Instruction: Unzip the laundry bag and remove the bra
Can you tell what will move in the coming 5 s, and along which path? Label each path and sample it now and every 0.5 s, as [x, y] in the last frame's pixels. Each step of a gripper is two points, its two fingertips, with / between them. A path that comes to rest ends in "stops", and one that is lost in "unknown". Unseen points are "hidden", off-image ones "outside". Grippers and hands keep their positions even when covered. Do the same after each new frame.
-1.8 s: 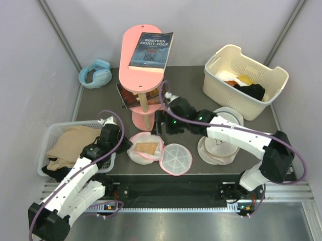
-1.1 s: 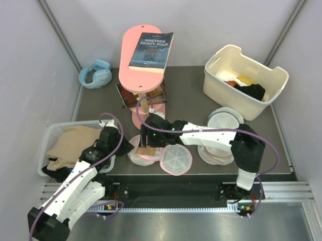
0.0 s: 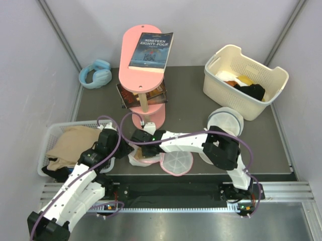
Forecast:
white mesh laundry bag with pink trim: [160, 154] [162, 152] [159, 149] [158, 152] [160, 150] [157, 145] [153, 141] [156, 144] [158, 147] stops
beige bra: [145, 151] [148, 147] [145, 147] [143, 149] [146, 144] [144, 140] [141, 139] [143, 142] [146, 150] [163, 137] [199, 97]
robot's right gripper: [147, 154]/[148, 154] [154, 143]/[154, 143] [149, 143]/[149, 143] [143, 152]/[144, 152] [155, 141]/[155, 141] [144, 137]/[144, 137] [145, 134]/[145, 134] [146, 139]/[146, 139] [150, 149]/[150, 149] [154, 148]/[154, 148] [207, 95]/[207, 95]

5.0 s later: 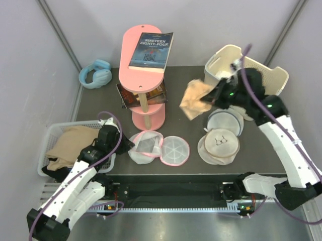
white mesh laundry bag with pink trim: [159, 149] [159, 149] [159, 149] [159, 149] [159, 149] [159, 149] [158, 149] [158, 149] [169, 139] [179, 137] [165, 148]
beige bra: [196, 99] [243, 69] [244, 83] hidden [241, 87] stops
robot's left gripper: [133, 144]/[133, 144] [134, 145]/[134, 145] [134, 146]/[134, 146] [134, 146]/[134, 146] [133, 146]/[133, 146] [133, 146]/[133, 146] [132, 145]/[132, 145] [131, 146]/[131, 146] [137, 145]/[137, 145] [151, 143]/[151, 143] [148, 153]/[148, 153]
robot's right gripper: [202, 99]/[202, 99] [255, 65]/[255, 65] [258, 62]/[272, 76] [231, 68]/[248, 77] [178, 140]/[192, 142] [183, 147]/[191, 148] [184, 150]/[190, 150] [188, 150]/[188, 150] [205, 129]/[205, 129] [211, 119]/[211, 119] [182, 130]/[182, 130]

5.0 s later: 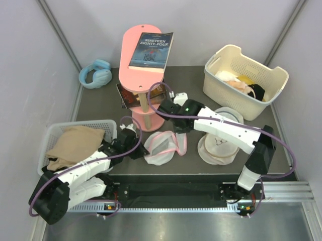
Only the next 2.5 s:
robot's left gripper: [148, 153]/[149, 153] [148, 154]/[148, 153] [137, 151]/[145, 148] [122, 155]/[138, 148] [124, 140]/[141, 134] [105, 119]/[121, 112]
robot's right gripper: [183, 129]/[183, 129] [158, 139]/[158, 139] [148, 144]/[148, 144] [141, 147]/[158, 145] [163, 140]/[181, 141] [211, 115]/[227, 122]

